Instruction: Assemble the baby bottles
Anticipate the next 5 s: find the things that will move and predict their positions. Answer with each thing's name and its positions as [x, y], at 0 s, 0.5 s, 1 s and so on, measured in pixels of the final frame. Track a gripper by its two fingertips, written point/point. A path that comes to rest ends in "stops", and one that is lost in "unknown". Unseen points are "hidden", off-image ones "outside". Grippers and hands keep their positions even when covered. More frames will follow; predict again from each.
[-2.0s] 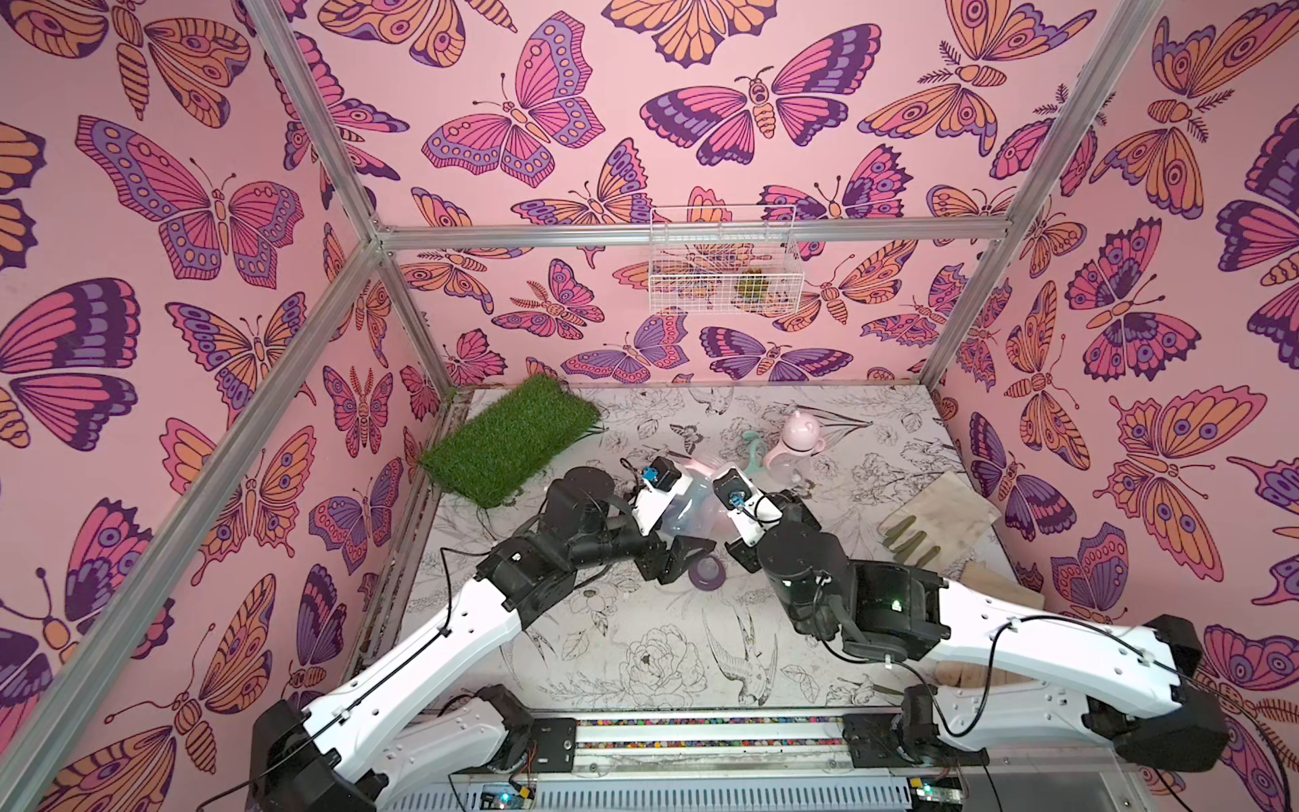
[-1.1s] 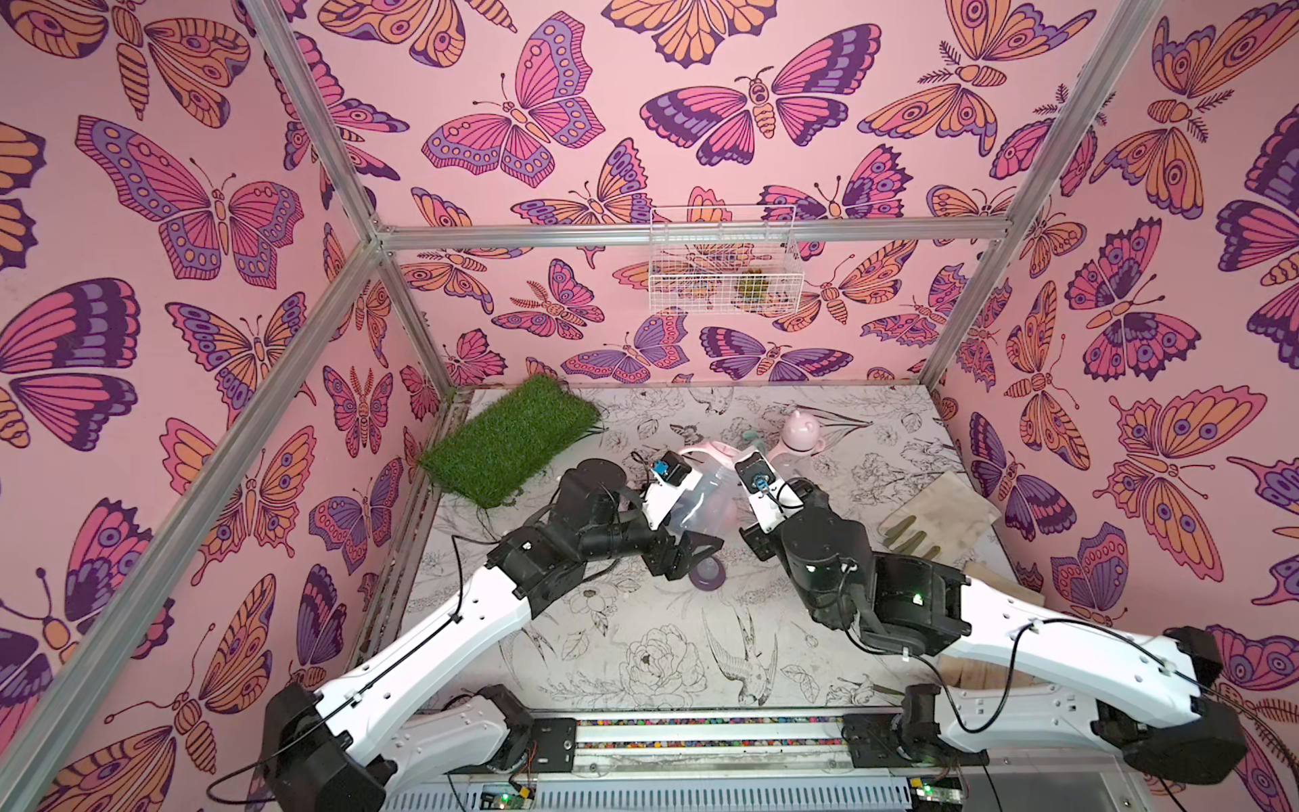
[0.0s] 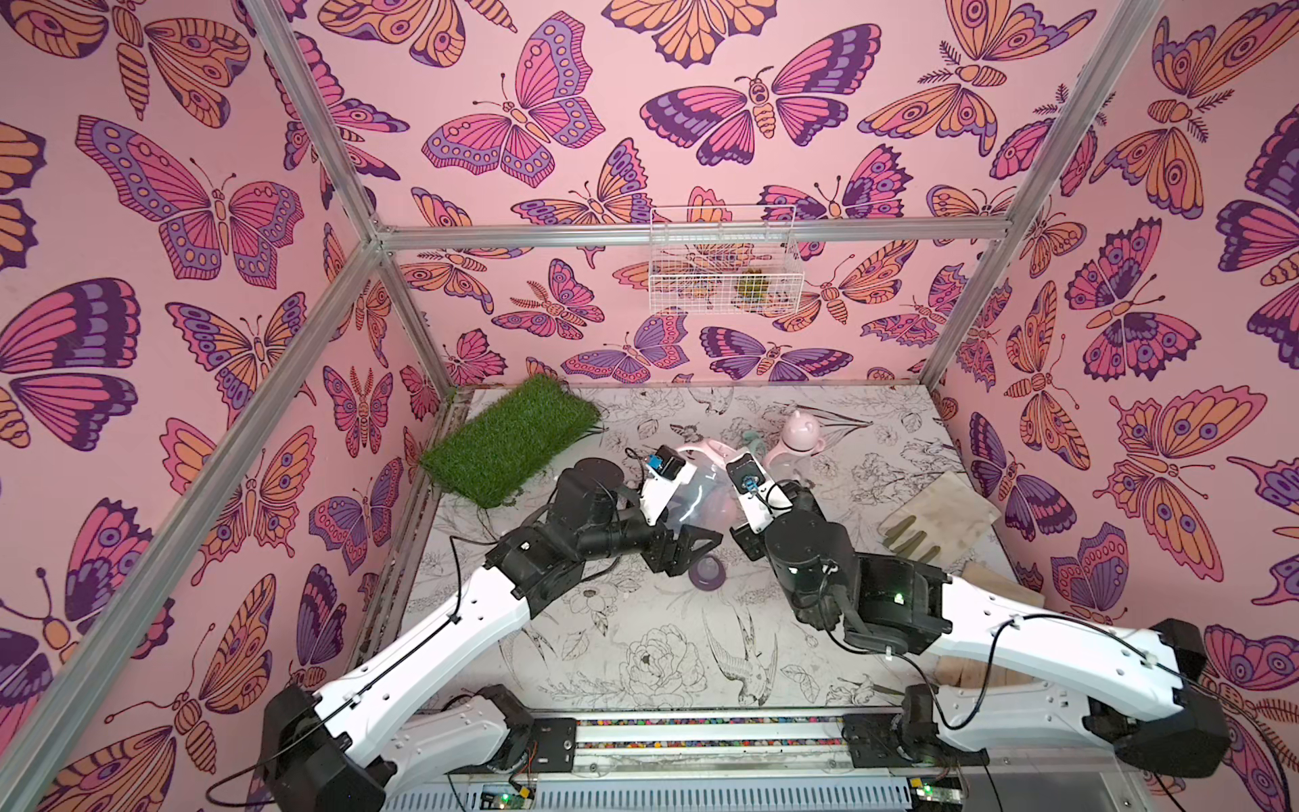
clear baby bottle: [700, 495] [692, 483] [693, 486] [694, 488] [693, 493] [686, 484] [659, 494] [641, 513] [636, 526] stops
pink handle ring: [710, 459] [700, 449] [701, 453] [702, 457] [703, 465] [692, 459] [661, 471] [643, 490] [640, 502] stops
robot's left gripper: [693, 506]/[721, 537] [687, 493]/[718, 525] [691, 497]/[720, 531] [691, 493]/[721, 528] [687, 499]/[717, 532] [679, 490]/[712, 524] [652, 474]/[689, 505] [639, 498]/[673, 537] [636, 508]/[668, 548] stops
robot's right gripper: [746, 475]/[751, 472] [742, 465]/[748, 462] [748, 462]/[753, 460] [745, 468]/[751, 465] [740, 484]/[744, 481] [722, 494]/[736, 483] [721, 512]/[760, 479] [725, 542]/[765, 523] [701, 567]/[741, 549] [693, 585]/[730, 567] [688, 588]/[722, 566]

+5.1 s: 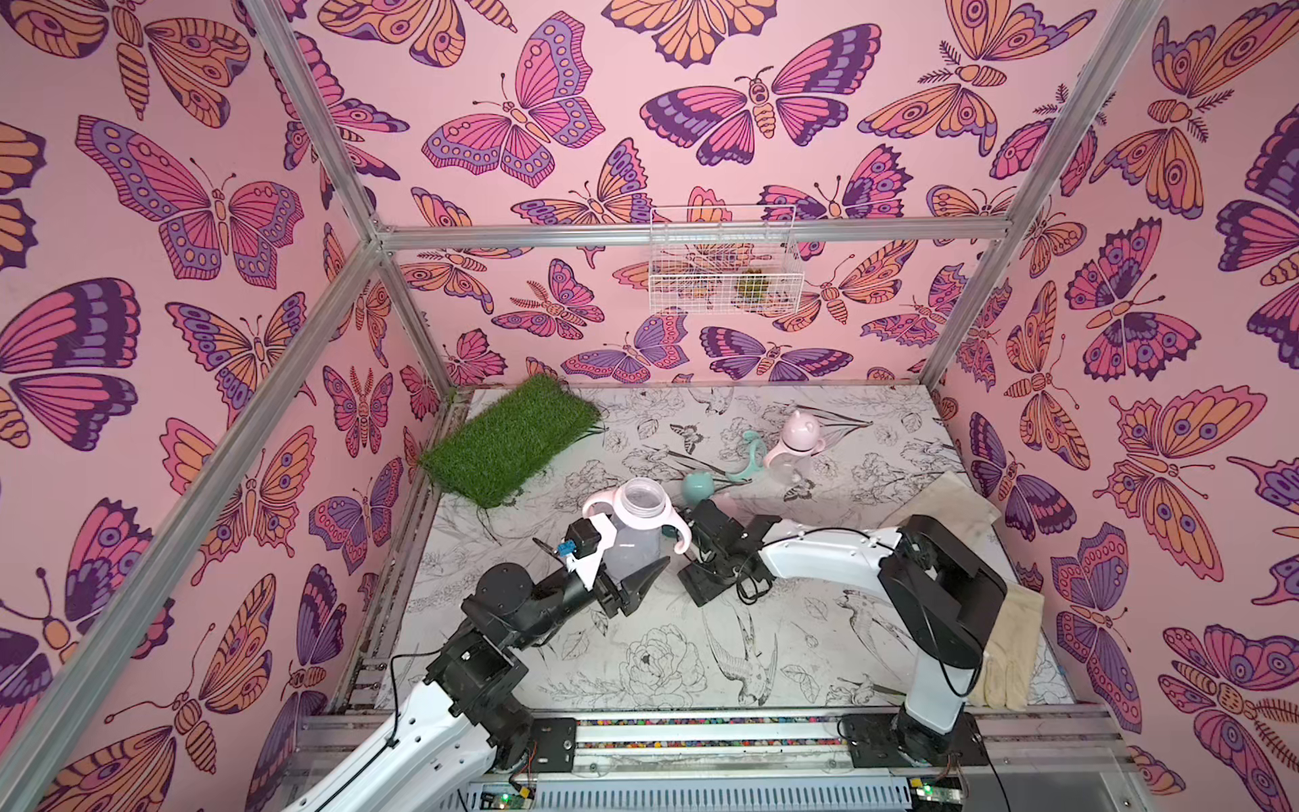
clear baby bottle: [633, 536] [633, 535] [634, 537] [636, 545] [641, 550] [647, 556] [652, 557] stops
pink handle ring: [637, 512] [637, 510] [637, 513] [638, 523] [643, 528] [650, 534] [656, 535] stops
purple nipple collar: hidden hidden hidden hidden hidden [724, 436] [696, 450] [681, 462] [678, 463] [676, 477] [676, 514]
robot's left gripper: [635, 514]/[667, 555] [635, 515]/[667, 556] [632, 512]/[665, 552] [636, 526]/[667, 563] [638, 528]/[669, 566] [644, 538]/[673, 575] stops
robot's right gripper: [688, 589]/[721, 567] [695, 587]/[722, 566] [676, 548]/[706, 526] [703, 531]/[733, 505] [724, 494]/[756, 462] [705, 463]/[736, 425] [676, 483]/[702, 442] [667, 494]/[692, 452] [665, 494]/[690, 451] [660, 502]/[682, 459] [671, 544]/[684, 501]

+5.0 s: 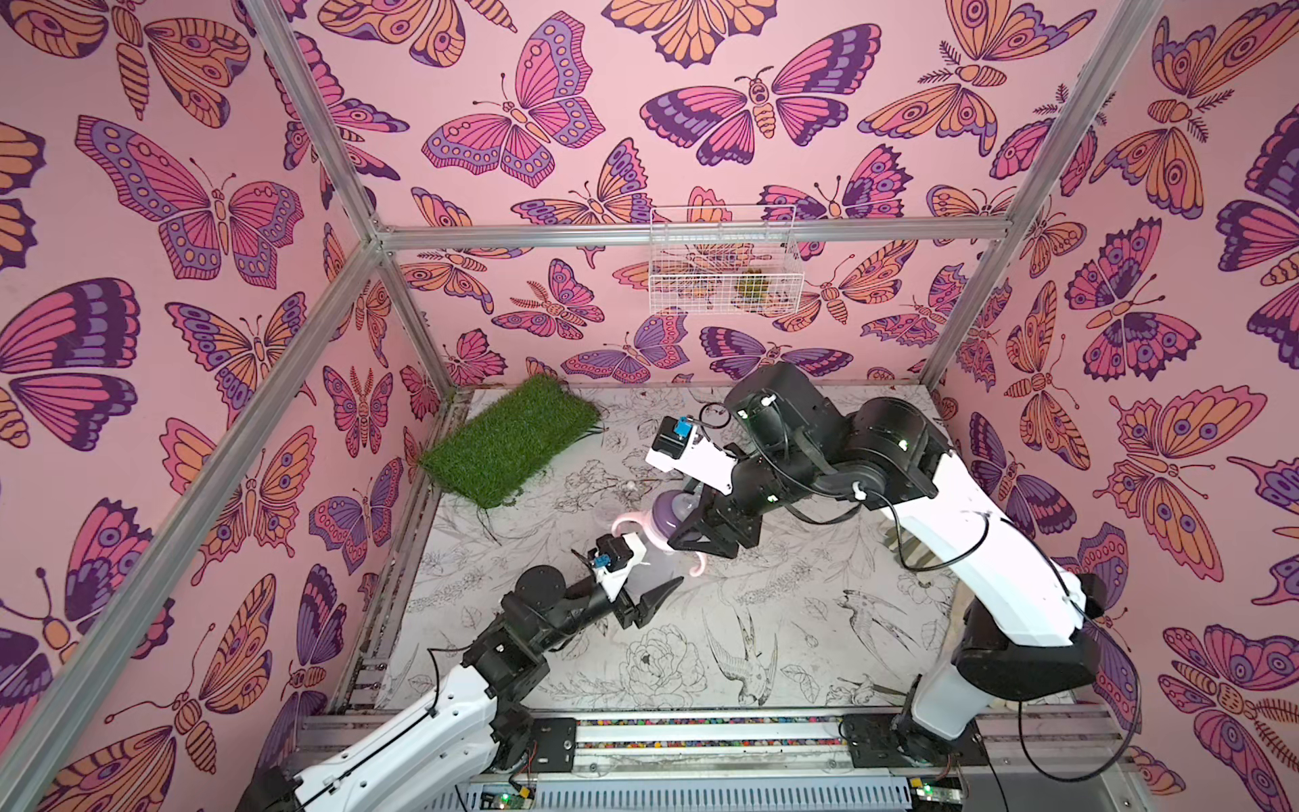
clear baby bottle: [658, 560] [666, 558] [668, 561] [670, 564] [668, 563] [659, 551] [641, 528] [631, 512] [638, 507] [649, 512] [658, 518]
pink handle ring: [662, 538] [674, 534] [677, 538] [680, 542] [678, 540] [667, 530] [650, 512] [642, 497] [648, 485] [661, 488] [674, 497]
purple nipple collar: [676, 514] [692, 518] [693, 520] [694, 522] [690, 523] [680, 514] [666, 494] [657, 479] [658, 464] [670, 461] [684, 465]
robot's left gripper: [652, 535]/[680, 576] [663, 530]/[689, 574] [668, 538]/[692, 582] [668, 538]/[692, 584] [666, 541]/[690, 585] [650, 530]/[679, 570] [622, 510]/[656, 543] [610, 494]/[647, 521] [621, 486]/[663, 515] [647, 488]/[678, 526] [677, 497]/[695, 545]
robot's right gripper: [671, 544]/[684, 501] [688, 543]/[699, 505] [688, 550]/[699, 513] [691, 544]/[703, 509] [687, 550]/[699, 517] [671, 533]/[691, 508] [648, 503]/[680, 501] [638, 474]/[672, 484] [660, 462]/[704, 447] [708, 477]/[726, 434] [696, 484]/[694, 440]

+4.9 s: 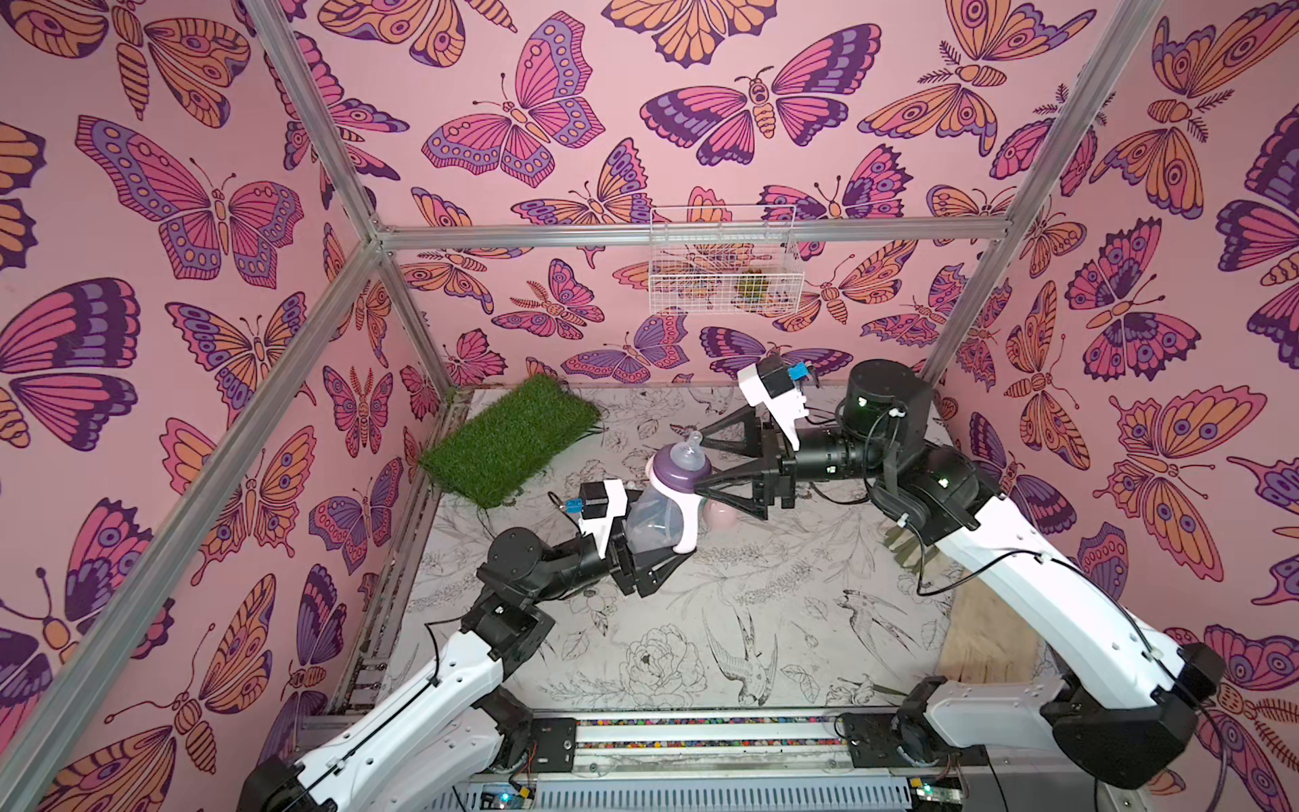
clear baby bottle: [658, 518] [659, 519] [659, 518] [654, 510] [643, 493] [645, 492] [666, 506] [680, 509] stops
pink handle ring: [674, 497] [675, 499] [675, 497] [666, 488] [648, 470] [654, 471] [678, 486] [694, 492] stops
purple nipple collar: [684, 465] [685, 466] [684, 466] [674, 459] [656, 449] [662, 454] [685, 460] [701, 461] stops
robot's left gripper: [675, 496]/[694, 543] [680, 498]/[696, 547] [681, 499]/[696, 548] [663, 492]/[688, 536] [631, 470]/[672, 500] [627, 468]/[670, 493] [663, 485]/[694, 521] [707, 503]/[719, 546] stops
robot's right gripper: [696, 484]/[695, 439] [689, 491]/[683, 445] [685, 489]/[681, 454] [673, 480]/[681, 452] [638, 449]/[665, 437] [639, 446]/[674, 438] [717, 460]/[737, 425] [708, 486]/[713, 443] [695, 489]/[699, 449] stops

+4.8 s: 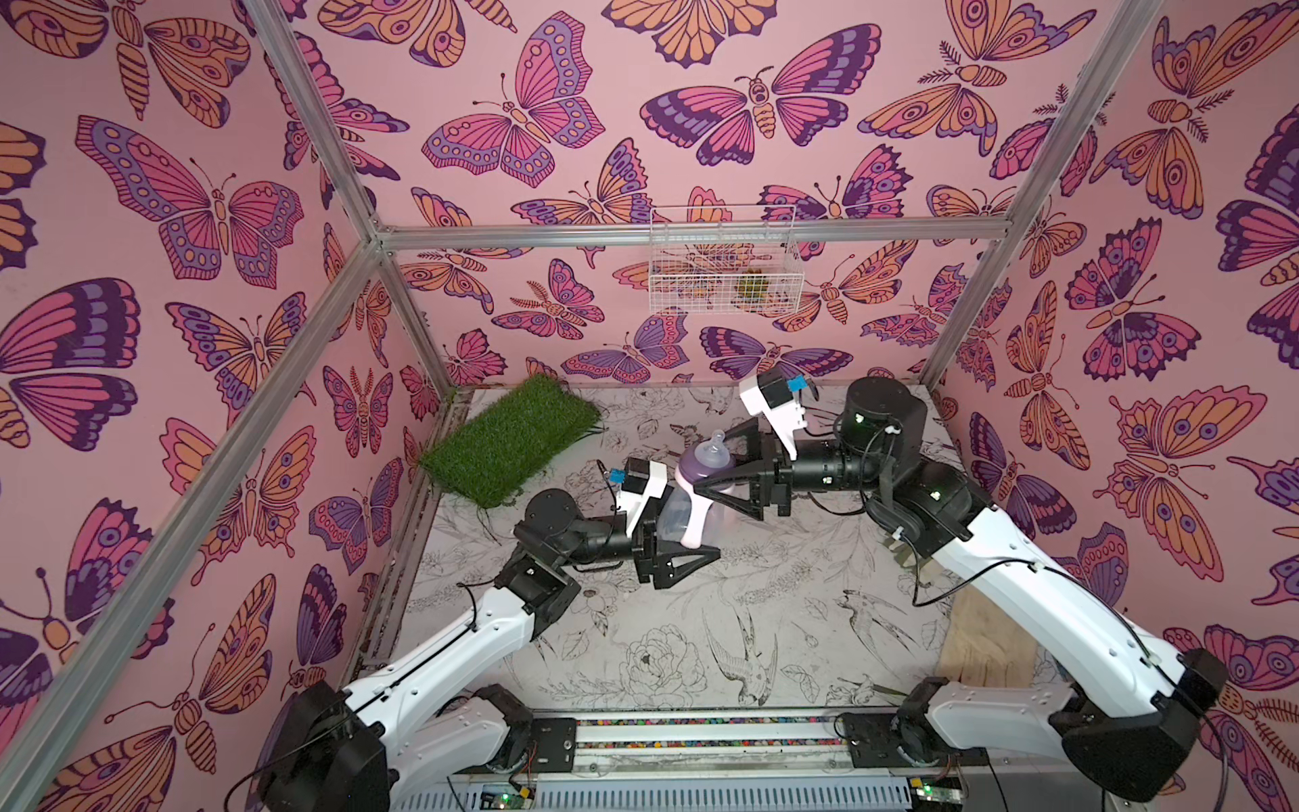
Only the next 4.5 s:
pink handle ring: [698, 495] [688, 489] [676, 477] [671, 477] [683, 496] [691, 500] stops
purple nipple collar: [708, 463] [697, 458] [686, 451] [680, 455] [696, 472] [705, 476] stops
robot's left gripper: [714, 507]/[720, 551] [698, 504]/[714, 546] [659, 476]/[697, 509] [645, 479]/[683, 509] [699, 507]/[715, 550] [712, 514]/[720, 559] [713, 517]/[720, 562] [713, 519]/[719, 565] [713, 524]/[719, 568] [703, 513]/[718, 564]
robot's right gripper: [696, 484]/[698, 450] [687, 484]/[694, 454] [660, 459]/[690, 441] [700, 440]/[738, 417] [707, 478]/[718, 439] [705, 497]/[705, 454] [702, 496]/[703, 457] [696, 495]/[698, 458] [685, 505]/[687, 470] [684, 502]/[689, 467]

